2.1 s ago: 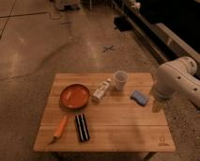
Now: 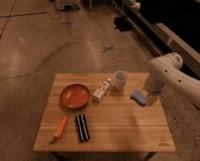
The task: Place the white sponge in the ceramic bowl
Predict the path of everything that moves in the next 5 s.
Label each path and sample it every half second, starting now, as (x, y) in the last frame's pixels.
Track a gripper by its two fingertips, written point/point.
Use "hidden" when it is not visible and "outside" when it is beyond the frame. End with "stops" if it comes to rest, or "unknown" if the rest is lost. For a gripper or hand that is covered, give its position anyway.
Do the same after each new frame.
robot's right gripper: (148, 108)/(142, 91) (145, 106)/(139, 90) (144, 105)/(138, 90) (143, 104)/(136, 90) (142, 105)/(135, 92) (140, 105)/(134, 93) (138, 105)/(133, 95) (129, 100)/(126, 96) (126, 100)/(123, 95) (123, 101)/(118, 94) (117, 101)/(112, 93)

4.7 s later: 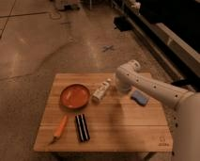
blue and white sponge: (139, 98) (139, 98) (139, 98) (139, 98) (139, 98) (140, 98) (141, 98) (141, 97) (139, 95) (131, 94) (122, 93)
clear plastic cup: (120, 80) hidden (121, 80) (122, 79) (123, 78) stops
robot's right gripper: (122, 102)/(117, 94) (116, 100)/(110, 93) (115, 102)/(105, 90) (128, 102)/(118, 89) (140, 103)/(131, 89) (142, 104)/(137, 90) (142, 105)/(138, 94) (141, 98)/(140, 95) (139, 97)/(138, 94) (129, 94)/(128, 92) (119, 93)/(118, 92)

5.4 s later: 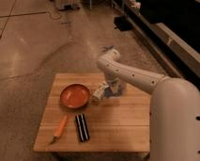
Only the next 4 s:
blue and white sponge: (113, 92) (103, 91) (96, 90) (91, 90) (89, 89) (88, 89) (86, 88) (86, 89) (85, 90)
white plastic bottle: (101, 91) (101, 90) (100, 89) (99, 89) (99, 88) (98, 88) (97, 88) stops
robot's right gripper: (112, 93)/(112, 91) (103, 91)/(102, 90) (95, 91)/(94, 89) (89, 90)/(88, 89) (89, 92)/(86, 87) (88, 93)/(85, 86) (88, 93)/(84, 86) (87, 93)/(83, 86) (87, 95)/(81, 84)

